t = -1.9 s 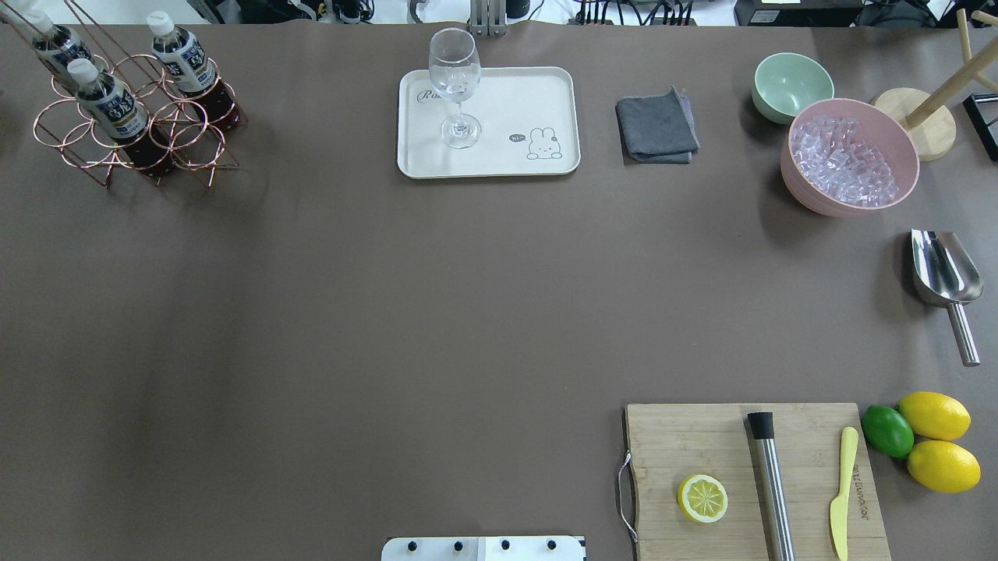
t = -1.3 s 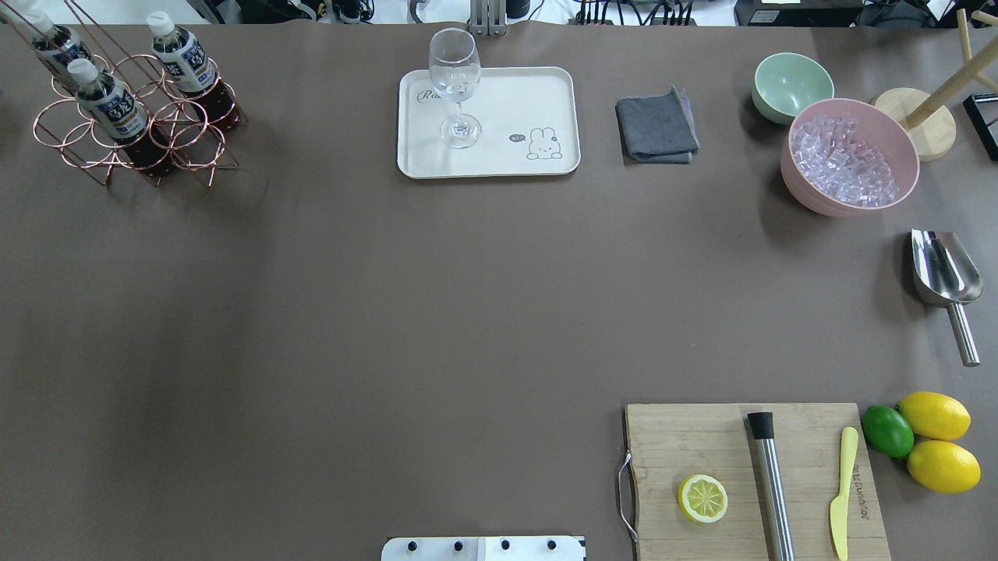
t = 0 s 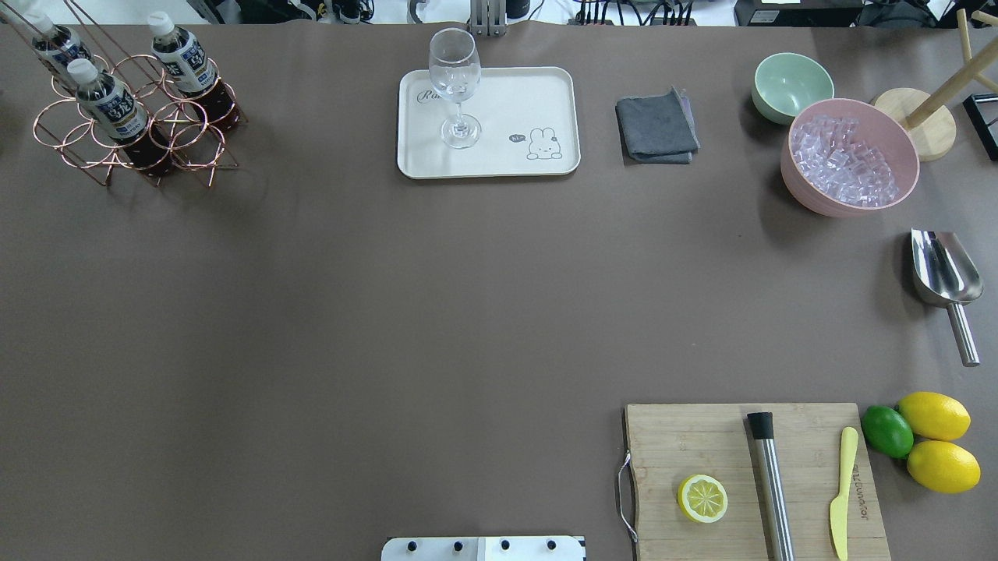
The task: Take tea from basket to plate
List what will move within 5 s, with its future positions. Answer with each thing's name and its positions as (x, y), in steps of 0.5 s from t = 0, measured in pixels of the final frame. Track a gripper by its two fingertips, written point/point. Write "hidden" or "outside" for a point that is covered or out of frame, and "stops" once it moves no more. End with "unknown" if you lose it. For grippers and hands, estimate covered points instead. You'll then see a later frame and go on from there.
copper wire bottle basket: (131, 109) (131, 109) (131, 109) (131, 109) (131, 109) (127, 106) (118, 100) (140, 110) (187, 149) (230, 173) (291, 227)
tea bottle with white cap: (197, 75) (197, 75) (197, 75) (197, 75) (197, 75) (193, 70) (185, 64) (211, 67) (263, 99) (302, 121) (359, 180)
tea bottle with white cap: (123, 120) (123, 120) (123, 120) (123, 120) (123, 120) (119, 115) (110, 109) (133, 117) (180, 159) (228, 189) (292, 248)
tea bottle with white cap: (73, 69) (73, 69) (73, 69) (73, 69) (73, 69) (69, 66) (57, 60) (70, 64) (113, 113) (153, 139) (212, 198)
robot's left gripper: outside outside outside outside/(14, 29) outside/(33, 33) (46, 7)/(42, 19) outside/(26, 3) outside (87, 2)/(85, 19) (140, 54)/(139, 71) (232, 132)/(232, 149)

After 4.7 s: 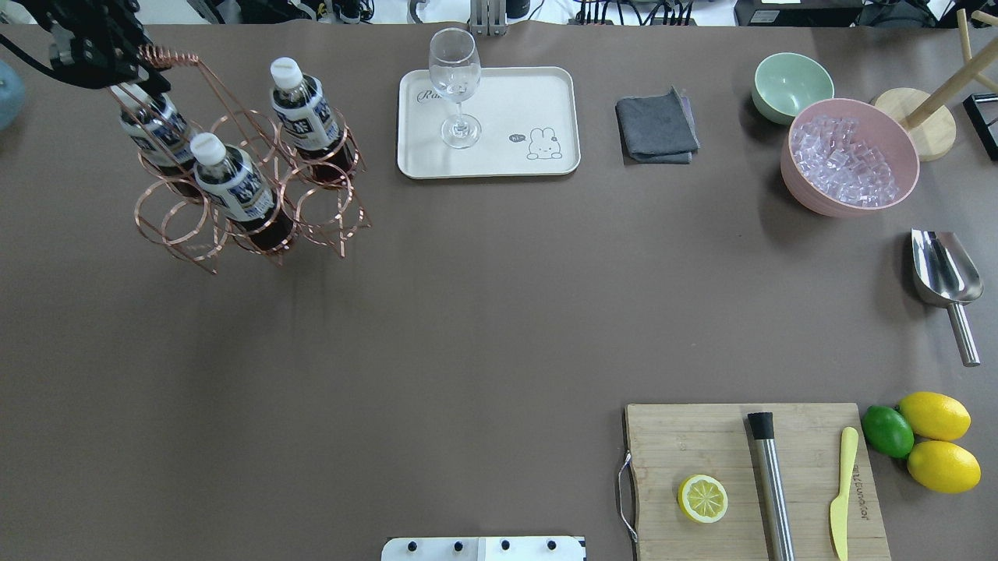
copper wire bottle basket: (243, 178) (312, 249) (381, 277) (422, 289) (467, 282) (471, 288) (474, 294) stops
tea bottle with white cap: (312, 125) (381, 205) (440, 227) (475, 233) (511, 221) (515, 229) (519, 238) (522, 244) stops
tea bottle with white cap: (243, 195) (314, 272) (382, 298) (423, 307) (467, 300) (471, 307) (474, 315) stops
tea bottle with white cap: (164, 142) (234, 224) (302, 256) (341, 265) (385, 264) (388, 271) (392, 278) stops
robot's left gripper: (166, 79)/(165, 96) (265, 148)/(266, 165) (340, 187)/(342, 203) (388, 196)/(392, 212) (431, 212)/(435, 228) (444, 213)/(448, 228) (444, 214)/(447, 230) stops
robot's right gripper: outside outside outside outside outside outside outside outside outside (913, 181)/(985, 189) (714, 184)/(786, 204)

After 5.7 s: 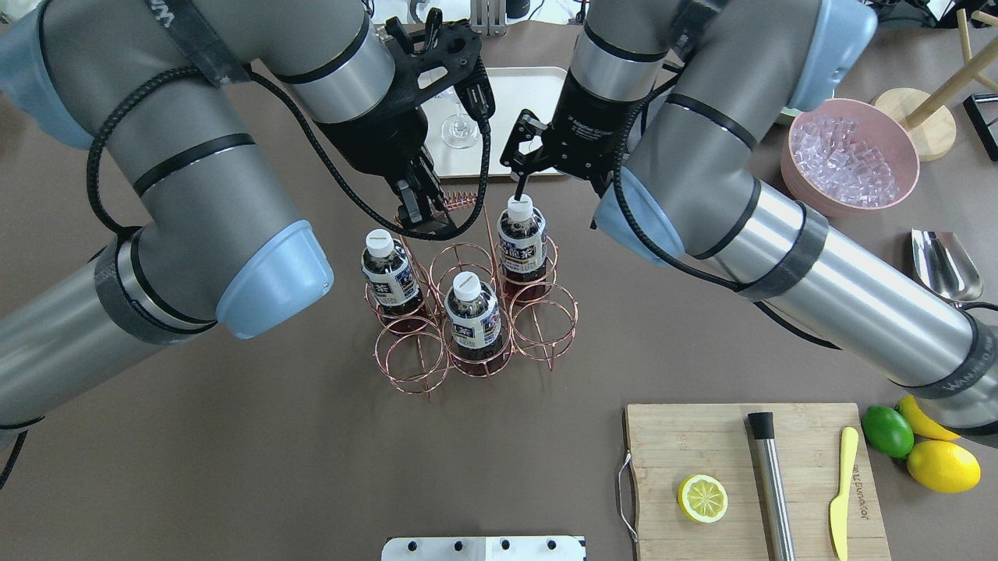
copper wire bottle basket: (474, 301) (475, 303) (475, 306) (476, 307) (476, 307) (474, 305) (471, 300) (460, 264) (410, 239) (324, 231) (229, 213)
tea bottle with white cap: (522, 248) (524, 251) (525, 254) (533, 240) (544, 213) (550, 178) (549, 133) (550, 108) (547, 95) (541, 90) (533, 95)
tea bottle with white cap: (476, 323) (476, 326) (477, 330) (477, 332) (477, 331) (475, 328) (471, 323) (459, 286) (410, 260) (323, 251) (225, 232)
tea bottle with white cap: (393, 282) (395, 285) (397, 287) (397, 288) (396, 288) (394, 287) (391, 283) (379, 248) (327, 223) (240, 213) (146, 192)
robot's left gripper: (447, 222)/(451, 238) (450, 225)/(453, 241) (443, 229)/(447, 245) (443, 230)/(446, 246) (443, 230)/(446, 245) (445, 229)/(448, 245) (444, 226)/(447, 243) (427, 200)/(430, 216) (352, 157)/(354, 172) (246, 121)/(247, 136) (121, 114)/(120, 130)
robot's right gripper: (523, 206)/(593, 231) (489, 198)/(555, 224) (492, 213)/(549, 234) (524, 240)/(549, 249) (561, 197)/(586, 209) (577, 122)/(603, 137) (562, 74)/(588, 82) (559, 77)/(583, 77) (541, 63)/(563, 60) (540, 65)/(561, 60) (527, 72)/(554, 65)

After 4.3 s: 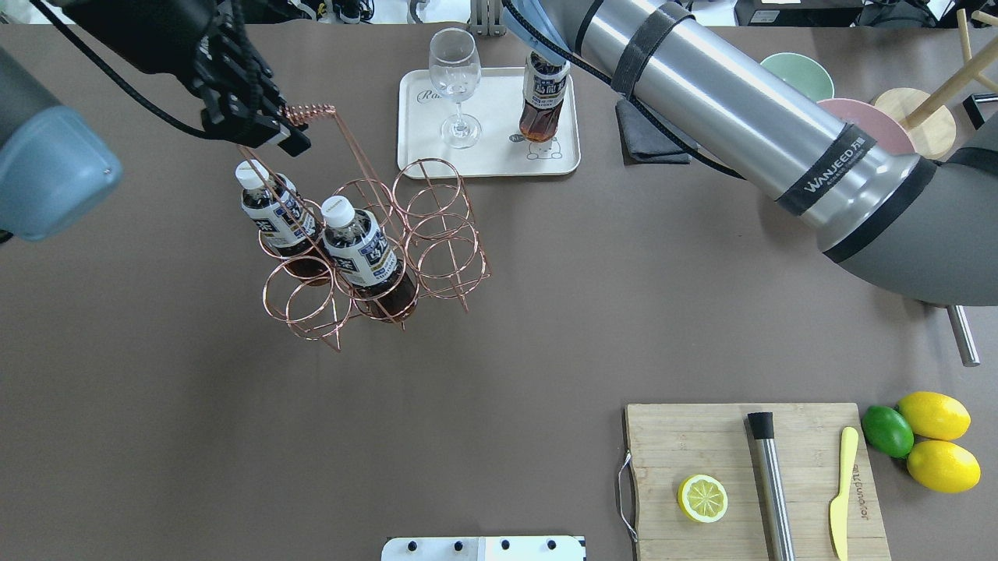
copper wire bottle basket: (370, 240) (275, 222) (186, 199) (134, 150) (137, 127) (131, 98) (128, 105) (130, 107) (139, 112) stops
tea bottle with white cap: (370, 260) (272, 241) (181, 217) (126, 166) (122, 137) (116, 112) (113, 118) (115, 120) (130, 127) stops
tea bottle with white cap: (285, 223) (192, 202) (102, 176) (48, 124) (64, 87) (61, 62) (64, 73) (65, 76) (70, 82) stops
robot's left gripper: (305, 141)/(307, 156) (176, 115)/(176, 130) (78, 101)/(76, 117) (23, 63)/(22, 78) (22, 10)/(19, 26) outside/(23, 8) (24, 0)/(21, 14) (32, 2)/(29, 16) outside/(19, 29) (35, 2)/(31, 50) outside
robot's right gripper: (542, 63)/(563, 59) (534, 68)/(555, 63) (516, 66)/(564, 53) (586, 59)/(648, 42) (816, 146)/(878, 129) outside outside outside outside stops

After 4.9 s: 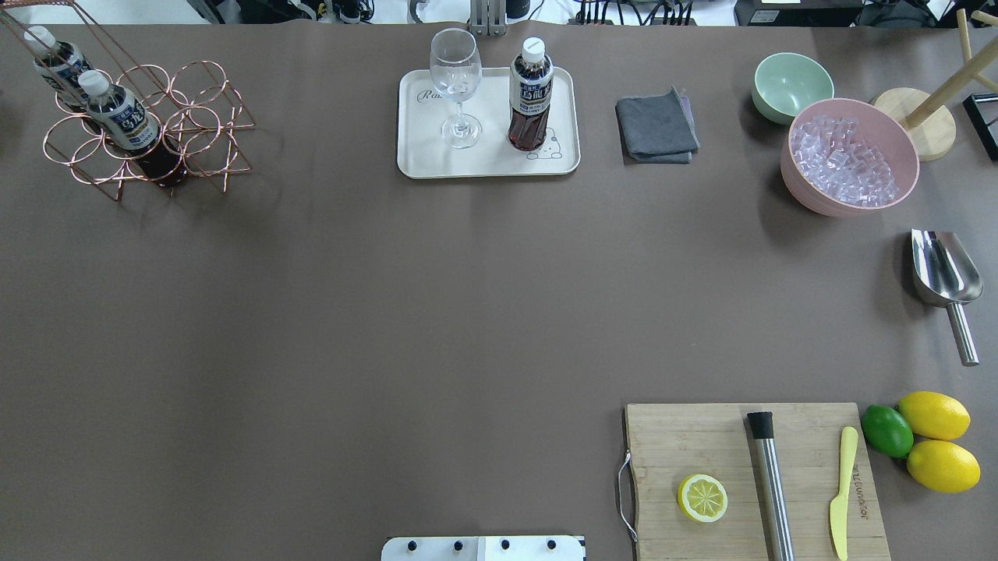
robot's left gripper: outside/(10, 19) outside outside outside outside outside outside outside stops

